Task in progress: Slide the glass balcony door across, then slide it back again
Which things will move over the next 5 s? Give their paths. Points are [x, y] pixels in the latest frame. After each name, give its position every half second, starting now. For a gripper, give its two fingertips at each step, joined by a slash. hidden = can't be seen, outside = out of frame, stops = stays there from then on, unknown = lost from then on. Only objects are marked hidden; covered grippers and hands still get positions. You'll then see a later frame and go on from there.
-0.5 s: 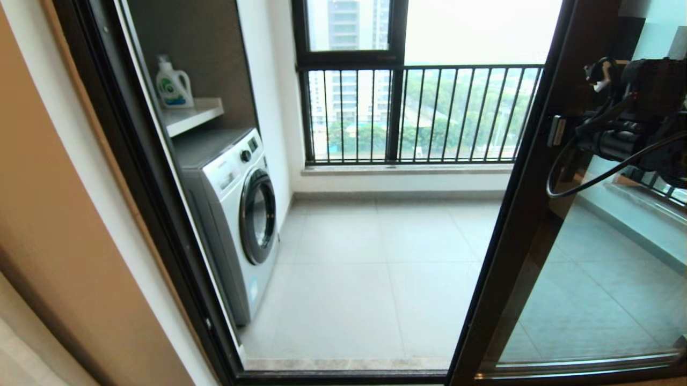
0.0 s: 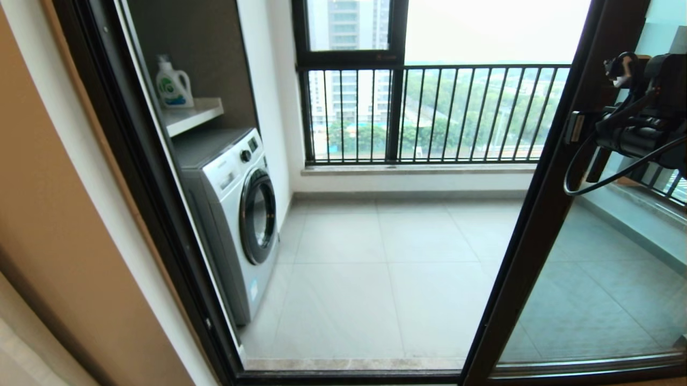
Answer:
sliding glass door: [606, 216] [608, 217] [610, 218] [612, 219] [619, 224] [621, 226] stops
right gripper: [572, 128]/[594, 129] [575, 130]/[596, 131] [577, 132]/[598, 133] [583, 134]/[604, 135] [600, 135]/[620, 136] [604, 133]/[625, 135] [609, 132]/[629, 133] [603, 132]/[625, 133] [602, 148]/[623, 147] [627, 172]/[642, 167] outside

